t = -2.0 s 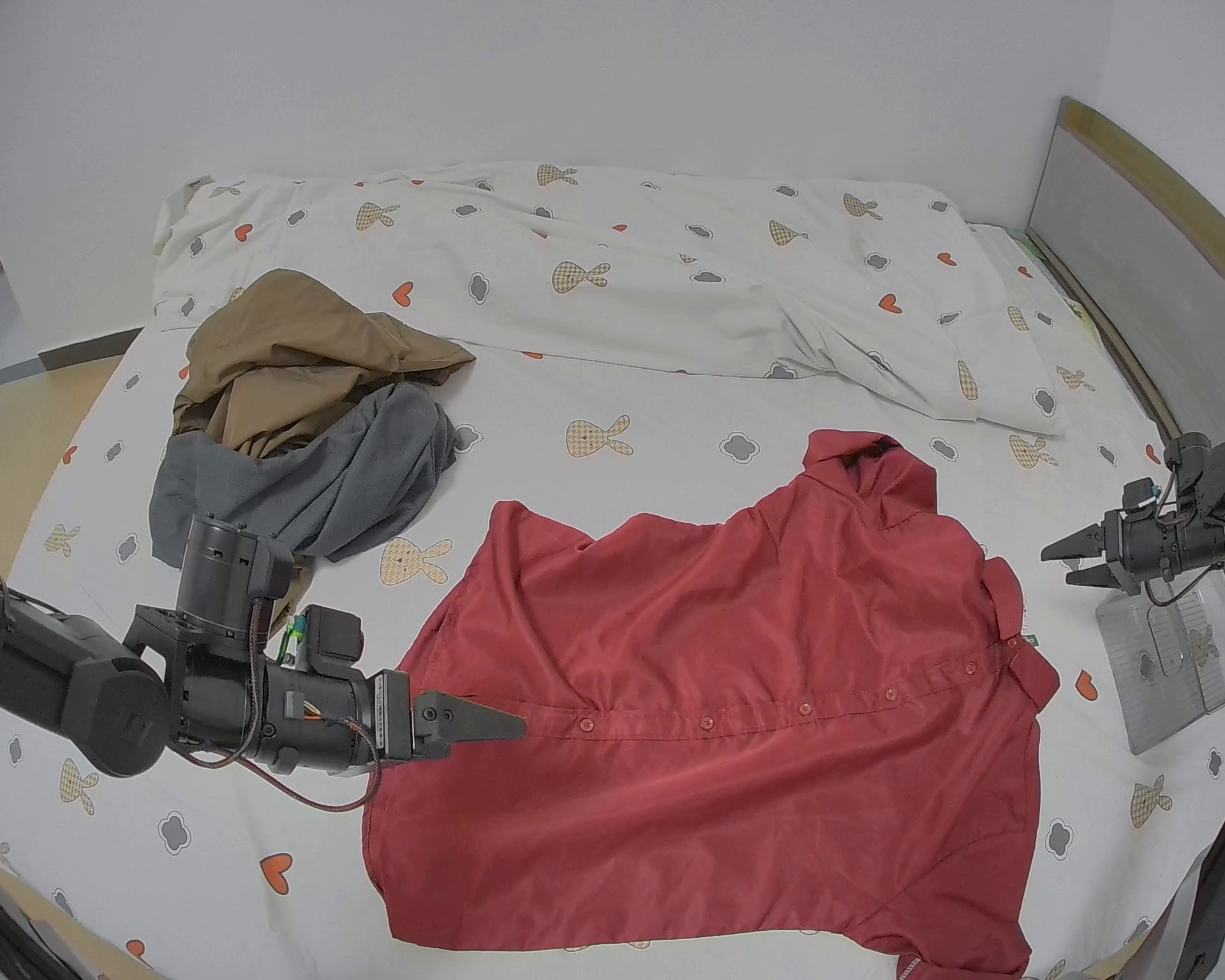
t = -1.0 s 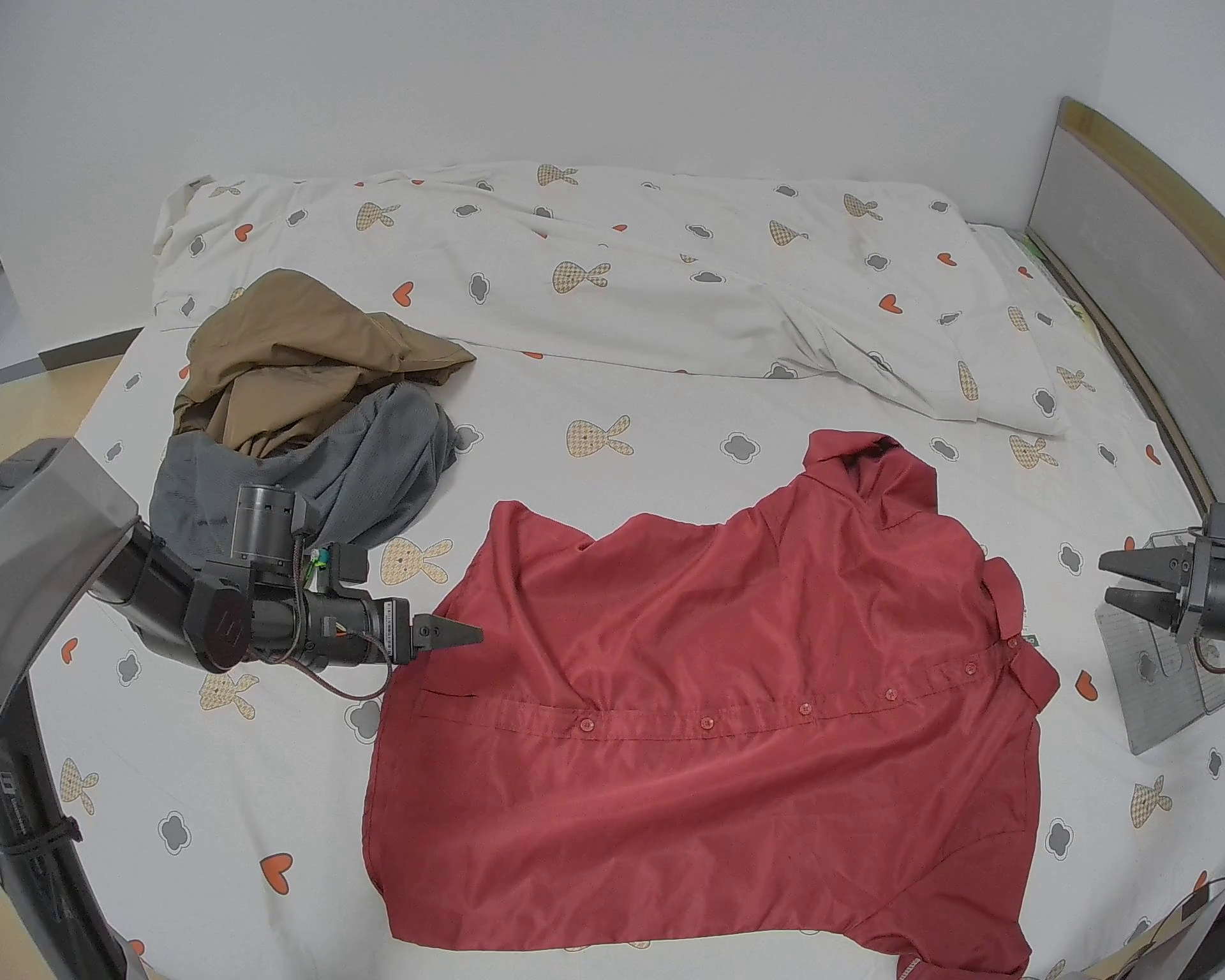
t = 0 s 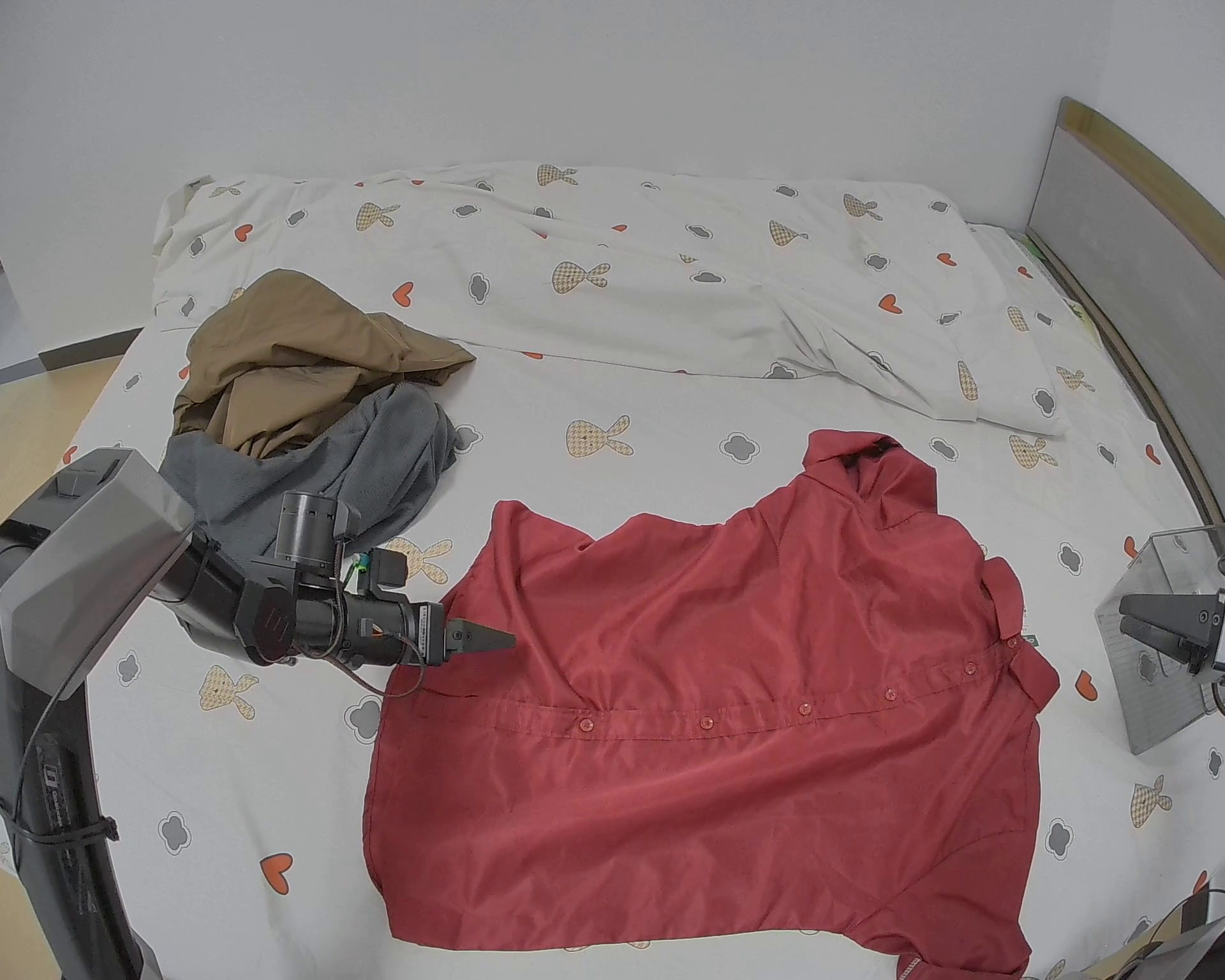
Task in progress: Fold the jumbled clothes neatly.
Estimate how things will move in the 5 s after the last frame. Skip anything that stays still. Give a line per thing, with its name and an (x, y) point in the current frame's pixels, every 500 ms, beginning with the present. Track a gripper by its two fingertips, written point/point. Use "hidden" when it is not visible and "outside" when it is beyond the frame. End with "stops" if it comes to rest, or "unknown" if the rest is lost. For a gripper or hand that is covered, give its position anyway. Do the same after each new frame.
red button-up shirt: (722, 724) (721, 724) (717, 724) (712, 724) (711, 724) (711, 724) (706, 715) (689, 699) (672, 692) stops
robot's left gripper: (457, 636)/(514, 636) (471, 634)/(473, 634) (413, 645)/(415, 645) (394, 640)/(396, 639) (376, 648)/(393, 644) (344, 647)/(415, 621) (316, 711)/(405, 672) (343, 692)/(434, 654) (354, 687)/(444, 652) (390, 669)/(467, 636) (396, 674)/(466, 644)
robot's right gripper: (1126, 603)/(1125, 625) (1122, 613)/(1121, 634) (1119, 622)/(1118, 643) (1114, 632)/(1113, 653) (1106, 627)/(1106, 653) (1089, 630)/(1119, 655) (1071, 644)/(1104, 665) (1064, 650)/(1098, 669) (1035, 627)/(1081, 640) (980, 555)/(1019, 579) (950, 543)/(987, 569)

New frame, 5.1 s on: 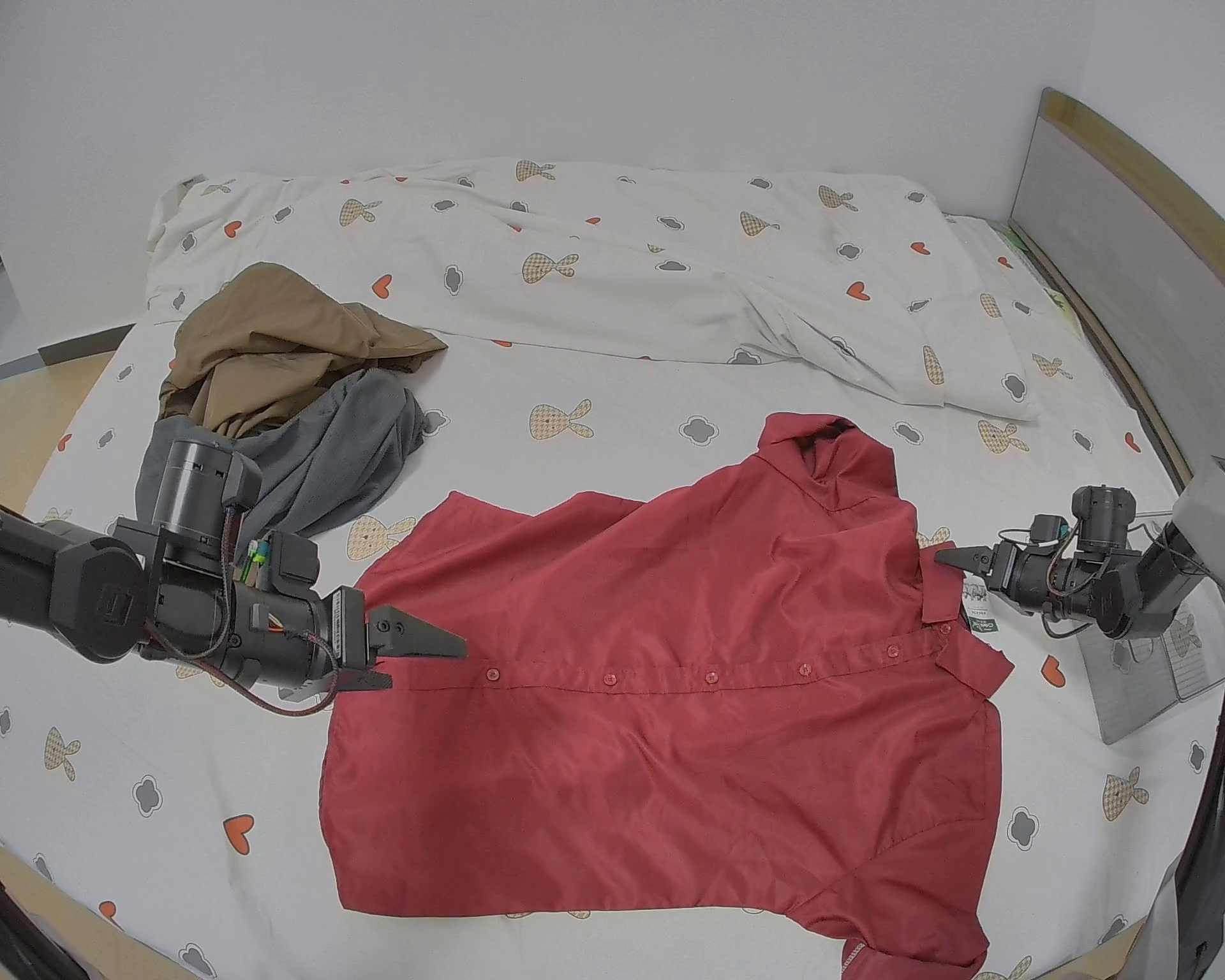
robot's left gripper: (395, 675)/(466, 644) (397, 676)/(467, 646) (399, 684)/(470, 661) (399, 686)/(470, 662) (400, 686)/(471, 663) (400, 686)/(472, 663) (389, 699)/(493, 709) (404, 777)/(509, 825) (393, 819)/(493, 886) stops
robot's right gripper: (941, 548)/(977, 573) (930, 556)/(960, 580) (973, 547)/(975, 549) (1012, 539)/(1015, 541) (1006, 547)/(1015, 555) (1017, 500)/(1049, 534) (942, 649)/(992, 654) (873, 830)/(965, 776) outside/(982, 901) outside/(960, 932) outside/(953, 927)

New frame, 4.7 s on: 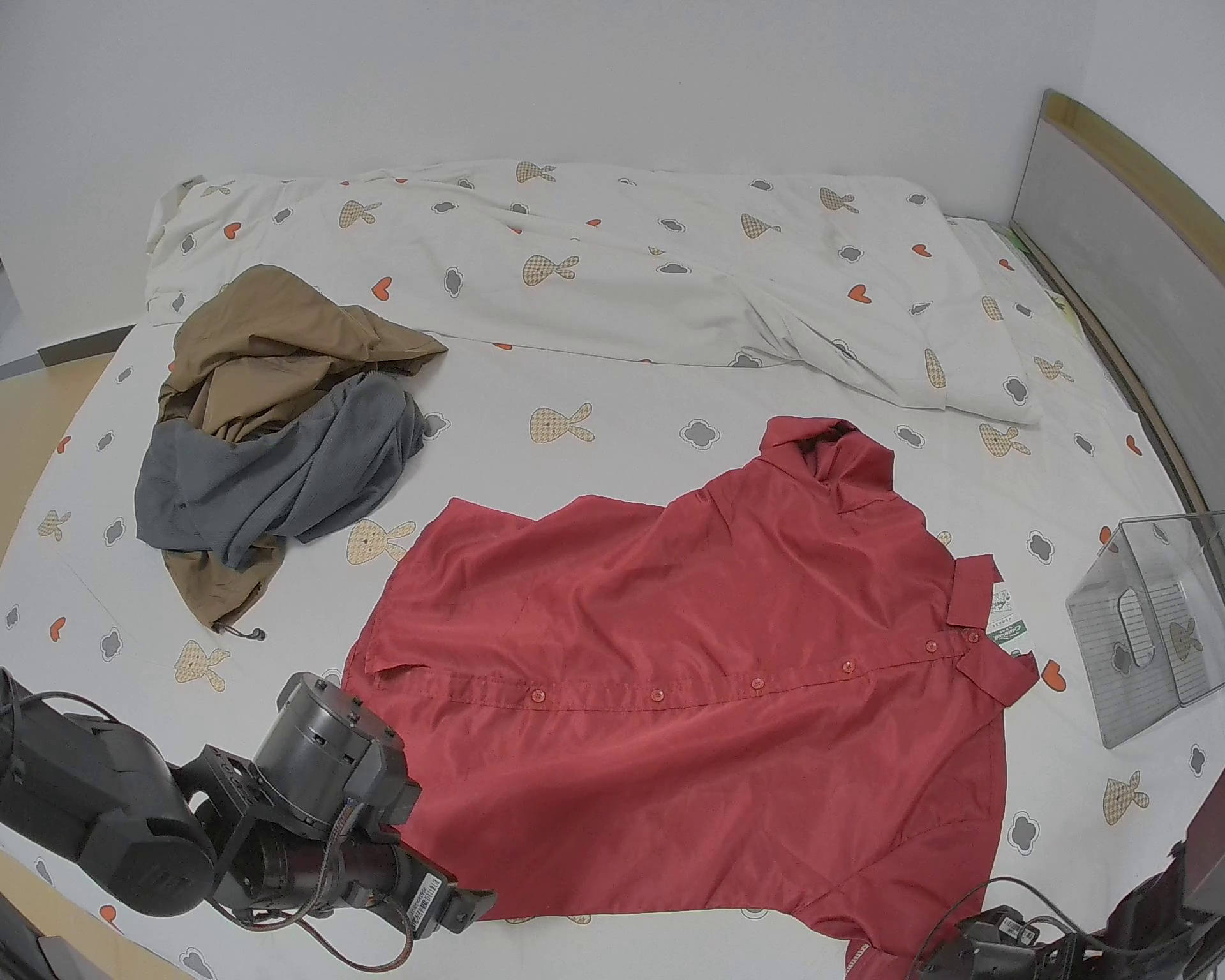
robot's right gripper: outside/(957, 922) outside/(960, 920) (903, 972)/(971, 884) (939, 913)/(1011, 824) outside/(932, 893) outside/(923, 919) (873, 972)/(935, 885) (912, 898)/(983, 813) (933, 908)/(1002, 821) (949, 903)/(1021, 818) (926, 895)/(999, 813)

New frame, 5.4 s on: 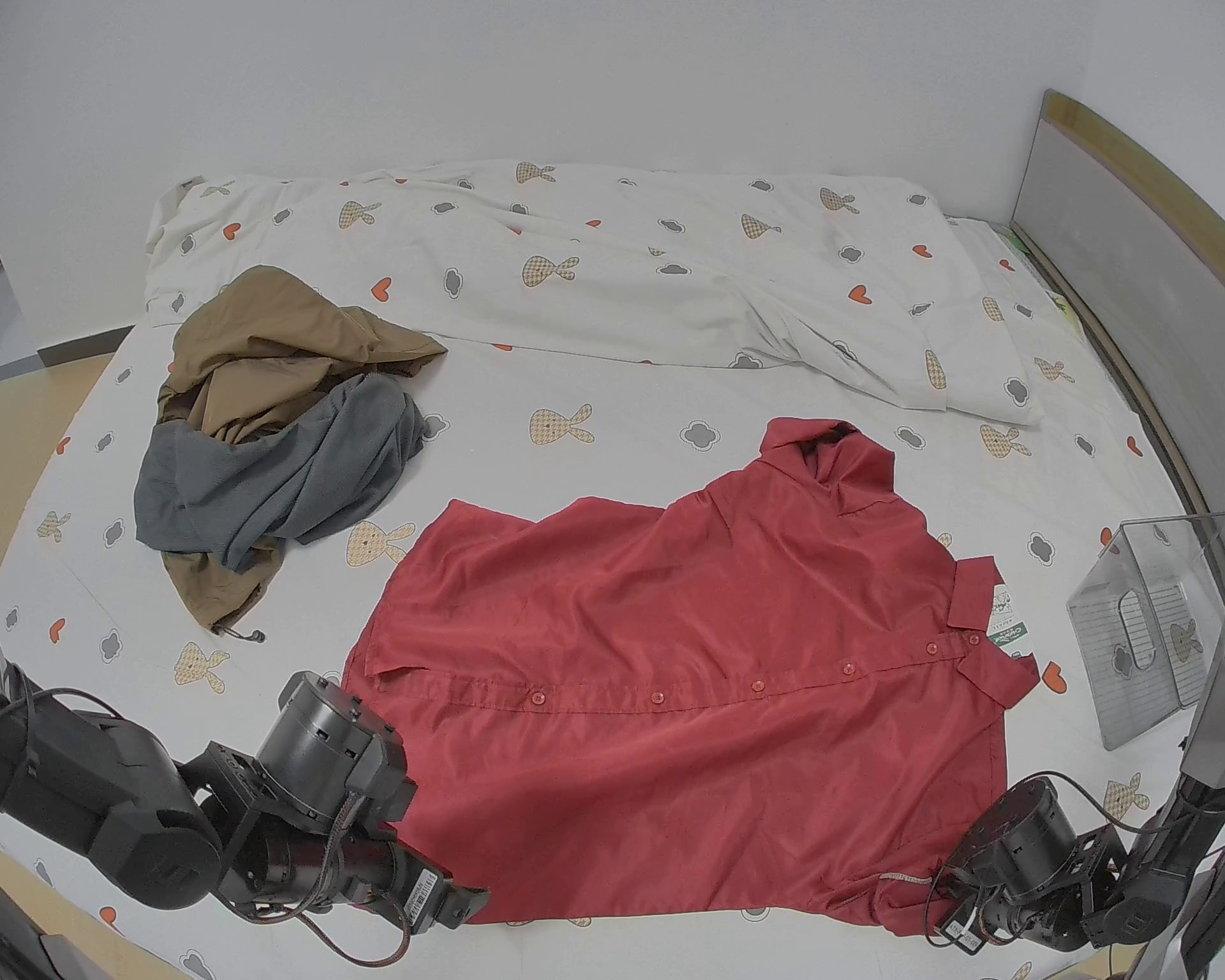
red button-up shirt: (689, 695) (687, 690) (685, 684) (682, 679) (681, 676) (681, 676) (683, 678) (686, 674) (689, 662) (695, 649) (697, 645)
robot's left gripper: (386, 823)/(485, 886) (384, 821)/(484, 884) (384, 810)/(482, 871) (405, 825)/(479, 914) (405, 843)/(462, 939) (418, 841)/(474, 928) (416, 891)/(418, 895) (389, 855)/(392, 859) (393, 760)/(395, 763) (414, 706)/(417, 709) (416, 692)/(418, 694)
robot's right gripper: (948, 875)/(960, 862) (961, 842)/(966, 836) (1009, 772)/(1014, 767) (1015, 737)/(1021, 732) (1013, 716)/(1019, 711) (1009, 714)/(1015, 709) (1011, 726)/(1017, 722) (1001, 805)/(1006, 800) (1001, 727)/(1006, 721) (998, 685)/(1003, 681) (980, 682)/(985, 679)

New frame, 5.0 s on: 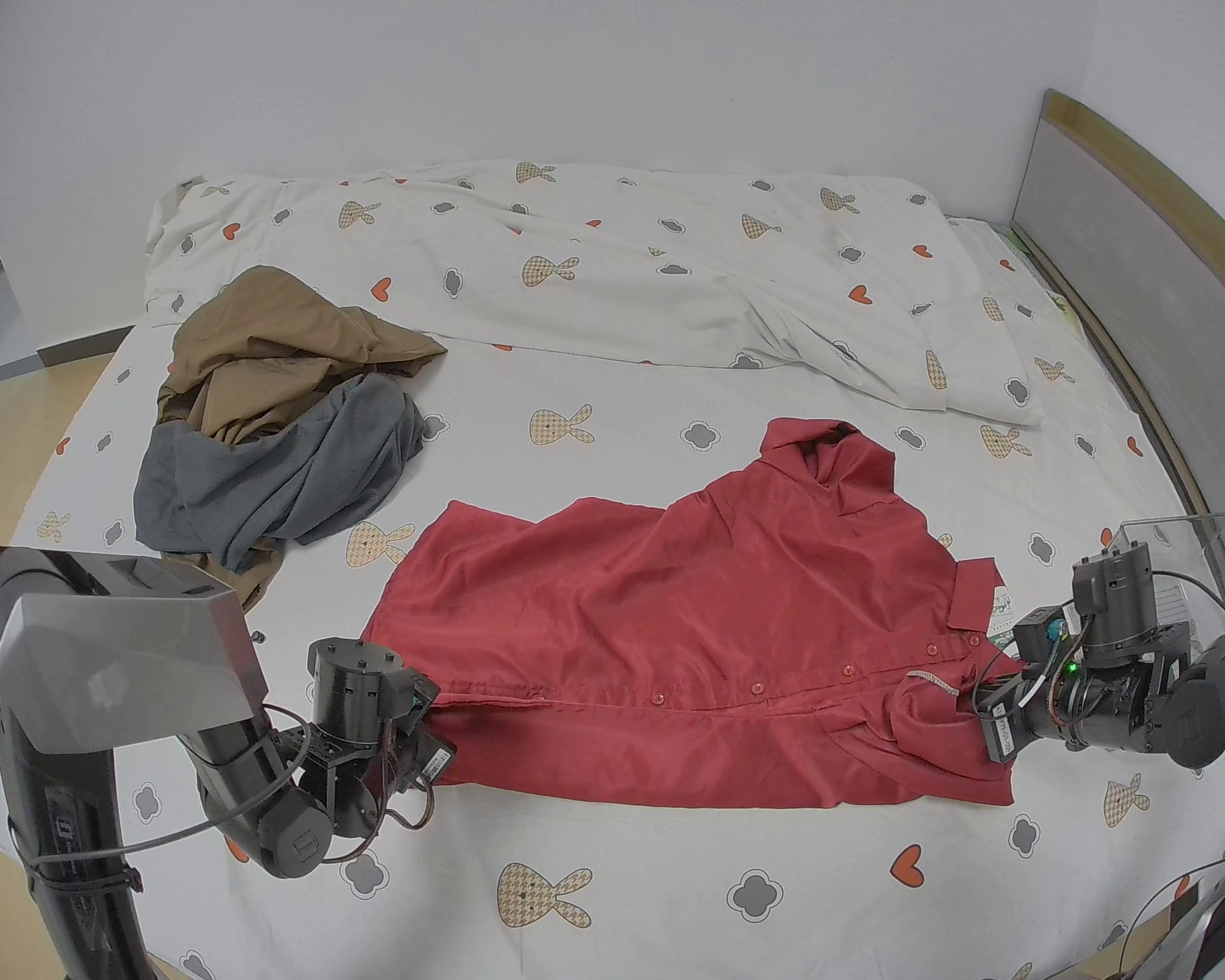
robot's left gripper: (416, 692)/(418, 694) (385, 665)/(464, 722) (356, 642)/(441, 696) (343, 685)/(434, 724) (364, 686)/(441, 687) (348, 696)/(423, 694) (385, 729)/(440, 730) (410, 734)/(413, 734) (410, 737)/(413, 738) (408, 736)/(411, 736) (381, 717)/(384, 717)
robot's right gripper: (980, 682)/(985, 679) (925, 630)/(995, 594) (938, 661)/(1015, 633) (955, 647)/(1012, 656) (1005, 608)/(1036, 654) (1010, 622)/(1039, 669) (1003, 638)/(1034, 684) (978, 716)/(1022, 735) (972, 733)/(1017, 751) (993, 714)/(995, 715) (1008, 639)/(1010, 641)

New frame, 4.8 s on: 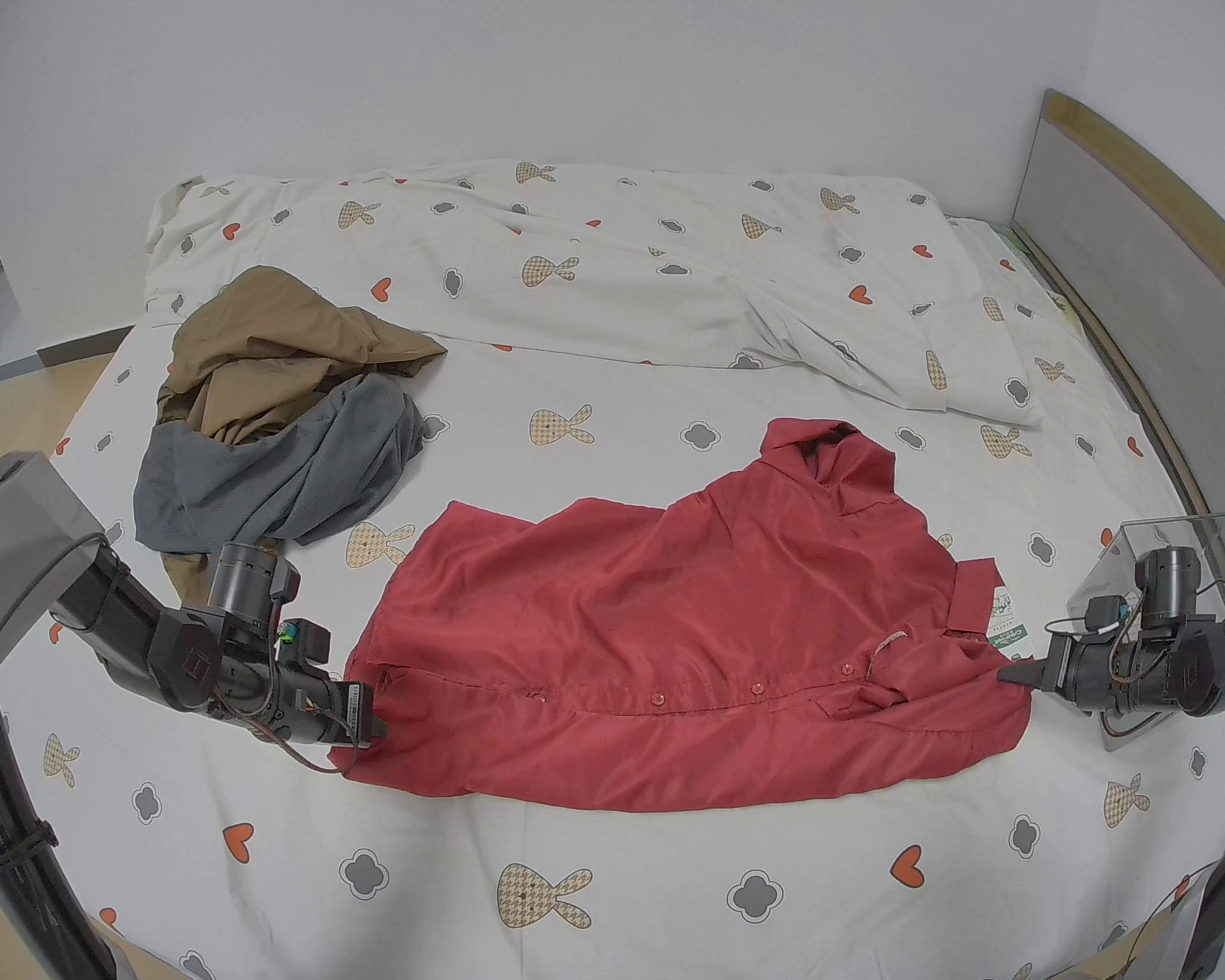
robot's left gripper: (388, 724)/(391, 724) (376, 714)/(379, 714) (360, 699)/(363, 699) (327, 698)/(393, 692) (338, 667)/(417, 654) (397, 682)/(478, 671) (400, 691)/(481, 681) stops
robot's right gripper: (1003, 667)/(1006, 669) (1002, 643)/(1005, 645) (993, 669)/(995, 671) (985, 661)/(1011, 679) (994, 611)/(1036, 639) (909, 605)/(960, 624) (935, 572)/(986, 595) (943, 623)/(993, 642) (936, 632)/(973, 649) (958, 608)/(962, 610) (955, 568)/(959, 569)

